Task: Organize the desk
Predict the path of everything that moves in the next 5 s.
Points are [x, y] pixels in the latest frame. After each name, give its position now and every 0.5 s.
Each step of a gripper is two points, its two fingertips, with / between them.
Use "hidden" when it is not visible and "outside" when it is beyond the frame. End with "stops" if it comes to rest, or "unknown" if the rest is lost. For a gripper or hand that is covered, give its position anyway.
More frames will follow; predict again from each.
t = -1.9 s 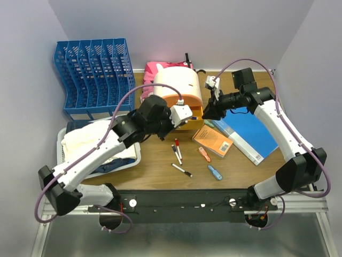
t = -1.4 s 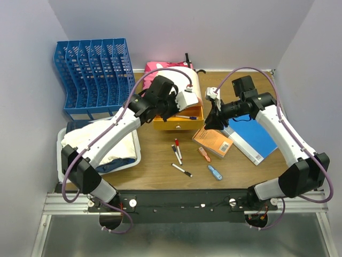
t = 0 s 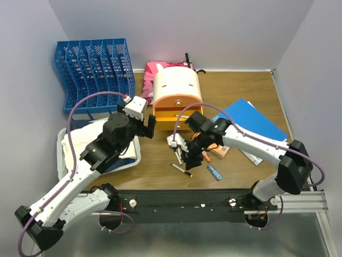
black-capped white marker: [182, 170] hidden hidden hidden [174, 122] [180, 107] [185, 114] stops
robot's left gripper: [137, 112]/[156, 120] [124, 125]/[143, 128] [123, 130]/[142, 131] [127, 132]/[145, 132] [140, 137]/[156, 138] [147, 143]/[162, 143] [157, 150]/[171, 151] [165, 156]/[173, 154] [168, 158]/[175, 156] [175, 155]/[180, 154] [175, 156]/[178, 155]
robot's right gripper: [186, 168]/[184, 162] [183, 176]/[182, 167] [181, 172]/[181, 171] [179, 172]/[179, 172] [175, 113]/[175, 113] [181, 106]/[181, 106] [181, 115]/[182, 108] [183, 117]/[185, 110] [190, 117]/[192, 111] [193, 116]/[195, 109] [193, 115]/[196, 109]

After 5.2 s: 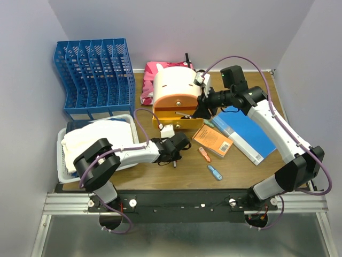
blue-capped white marker: [174, 156] [170, 156] [170, 156] hidden hidden [171, 146] hidden hidden [176, 117] stops
robot's left gripper: [173, 157]/[177, 156] [167, 160]/[173, 159] [166, 160]/[172, 159] [166, 162]/[169, 162] [169, 161]/[169, 161] [168, 154]/[168, 154] [162, 124]/[162, 124] [170, 111]/[170, 111] [168, 101]/[173, 114] [140, 105]/[158, 116] [126, 126]/[145, 131]
robot's right gripper: [193, 115]/[196, 109] [193, 115]/[196, 109] [194, 116]/[196, 110] [194, 115]/[197, 109] [195, 115]/[198, 109] [195, 120]/[196, 113] [198, 124]/[198, 116] [199, 129]/[199, 122] [198, 137]/[195, 128] [188, 157]/[180, 147] [177, 158]/[171, 152]

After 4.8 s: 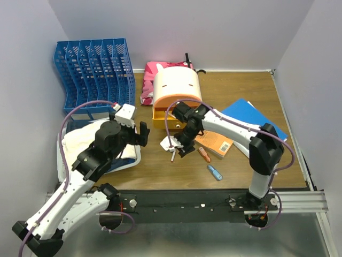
red-capped white marker: [175, 152] hidden hidden hidden [179, 132] [184, 112] [187, 112] hidden hidden hidden hidden
yellow drawer: [178, 117] [178, 117] [178, 117] [178, 117] [178, 117] [178, 117] [178, 117] [178, 117] [178, 117] [178, 114] [179, 109]
robot's left gripper: [130, 123]/[149, 129] [124, 128]/[143, 131] [124, 129]/[143, 132] [129, 130]/[147, 131] [135, 129]/[152, 130] [139, 131]/[155, 132] [141, 131]/[157, 132] [143, 132]/[159, 133] [144, 130]/[161, 132] [147, 129]/[163, 131] [154, 128]/[169, 130]
robot's right gripper: [181, 157]/[174, 150] [174, 158]/[170, 154] [173, 158]/[173, 157] [172, 160]/[172, 160] [173, 131]/[173, 131] [176, 110]/[176, 109] [178, 116]/[177, 109] [177, 132]/[176, 127] [182, 139]/[182, 137] [181, 123]/[183, 116] [180, 124]/[183, 114]

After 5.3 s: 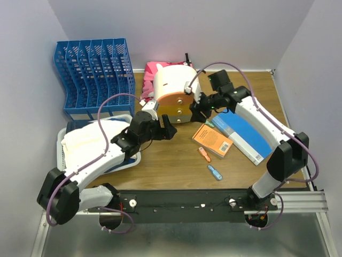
gray-green drawer: [178, 118] [178, 118] [178, 118] [177, 117] [177, 117] [176, 117] [174, 119] [174, 123] stops
robot's left gripper: [164, 129]/[177, 130] [175, 130]/[182, 128] [178, 125]/[183, 123] [176, 123]/[180, 121] [172, 122]/[176, 119] [173, 120]/[176, 118] [171, 125]/[174, 123] [173, 134]/[175, 133] [166, 135]/[176, 130] [148, 128]/[164, 124] [136, 128]/[152, 124]
robot's right gripper: [190, 120]/[193, 112] [204, 116]/[207, 109] [206, 115]/[209, 108] [206, 115]/[210, 108] [207, 115]/[210, 108] [207, 115]/[210, 108] [207, 116]/[210, 110] [206, 122]/[210, 117] [207, 124]/[211, 121] [203, 124]/[207, 120] [203, 124]/[208, 120]

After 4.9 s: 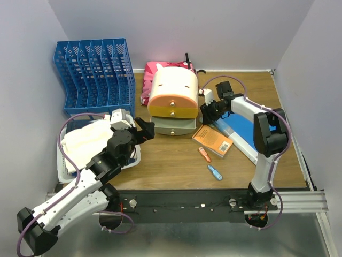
green highlighter: [207, 123] [207, 123] [206, 124] [206, 124] [210, 120] [213, 119] [201, 125] [177, 119] [174, 124] hidden hidden
robot's left gripper: [137, 127]/[153, 123] [136, 128]/[152, 124] [136, 128]/[152, 124] [136, 129]/[152, 125] [137, 128]/[153, 126] [137, 124]/[155, 124] [138, 119]/[156, 121] [136, 122]/[153, 125] [142, 124]/[158, 128] [181, 137]/[194, 143] [195, 151]/[209, 156]
robot's right gripper: [203, 124]/[208, 120] [201, 125]/[206, 122] [200, 123]/[205, 121] [203, 124]/[209, 121] [209, 123]/[211, 121] [211, 121]/[213, 119] [203, 125]/[204, 122] [181, 122]/[181, 118] [180, 124]/[182, 114] [214, 121]/[220, 115] [227, 117]/[233, 114]

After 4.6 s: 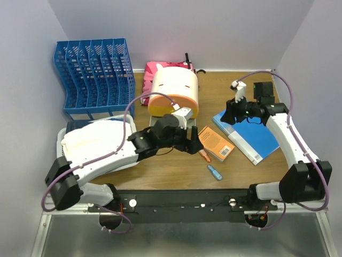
robot's left gripper: [190, 142]/[203, 147] [195, 151]/[209, 155] [192, 148]/[208, 147] [208, 162]/[219, 160] [204, 164]/[214, 161] [199, 158]/[207, 155] [198, 158]/[205, 154] [196, 155]/[200, 153] [191, 158]/[192, 158] [189, 132]/[190, 131] [175, 116]/[176, 116]
robot's right gripper: [221, 119]/[227, 115] [229, 117]/[236, 114] [243, 113]/[250, 111] [240, 118]/[245, 114] [238, 120]/[241, 116] [238, 118]/[242, 114] [238, 123]/[241, 119] [239, 126]/[242, 120] [239, 127]/[242, 121] stops

